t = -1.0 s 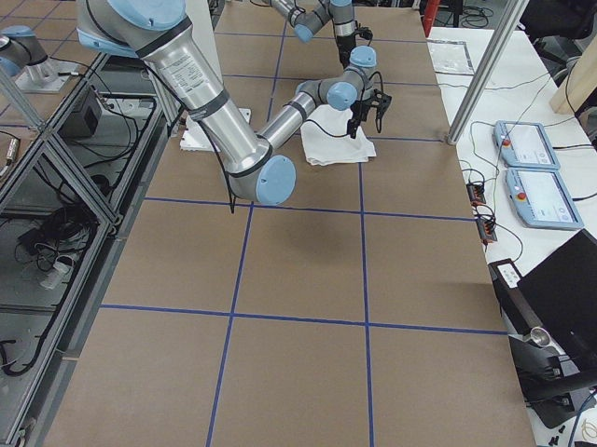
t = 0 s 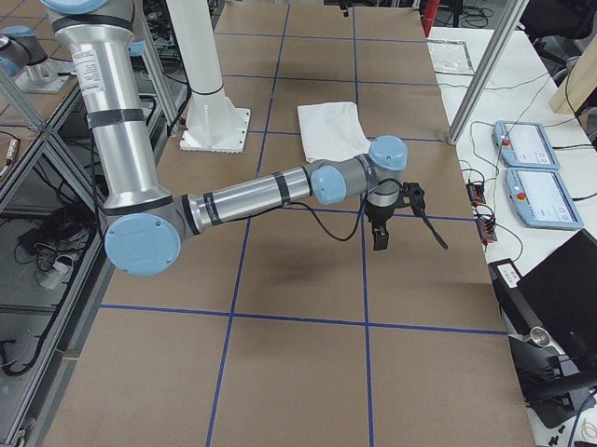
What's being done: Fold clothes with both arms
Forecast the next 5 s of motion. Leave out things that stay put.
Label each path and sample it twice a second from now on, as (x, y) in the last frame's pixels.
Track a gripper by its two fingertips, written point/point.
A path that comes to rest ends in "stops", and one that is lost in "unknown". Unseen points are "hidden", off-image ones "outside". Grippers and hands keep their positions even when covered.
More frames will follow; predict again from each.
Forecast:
robot's left gripper: (349, 9)/(345, 18) outside/(334, 7) outside/(332, 7) outside/(326, 7) outside/(325, 0) outside stops
robot's right gripper: (371, 225)/(376, 251) (335, 276)/(345, 307) (330, 291)/(339, 323) (329, 291)/(335, 324) (328, 278)/(327, 313) (328, 278)/(325, 312) (324, 284)/(320, 318) stops

